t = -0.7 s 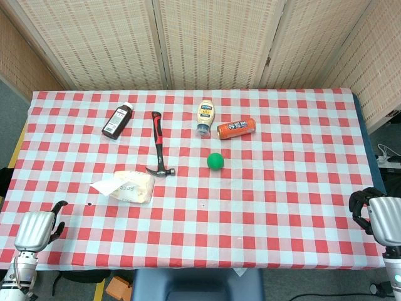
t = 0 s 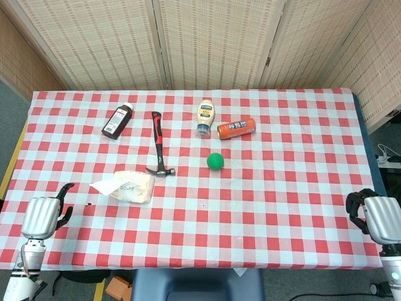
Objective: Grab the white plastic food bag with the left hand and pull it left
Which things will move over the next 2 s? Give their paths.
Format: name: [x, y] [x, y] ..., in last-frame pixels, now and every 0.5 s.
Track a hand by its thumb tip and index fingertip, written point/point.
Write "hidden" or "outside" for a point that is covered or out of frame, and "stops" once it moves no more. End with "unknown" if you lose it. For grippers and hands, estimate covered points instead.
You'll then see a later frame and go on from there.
white tissue sheet: [108, 186] [113, 185] [115, 184] [96, 185] [69, 186]
left hand: [71, 208]/[73, 184] [104, 200]/[107, 176] [112, 191]/[112, 181] [84, 188]/[83, 184] [48, 191]/[48, 186]

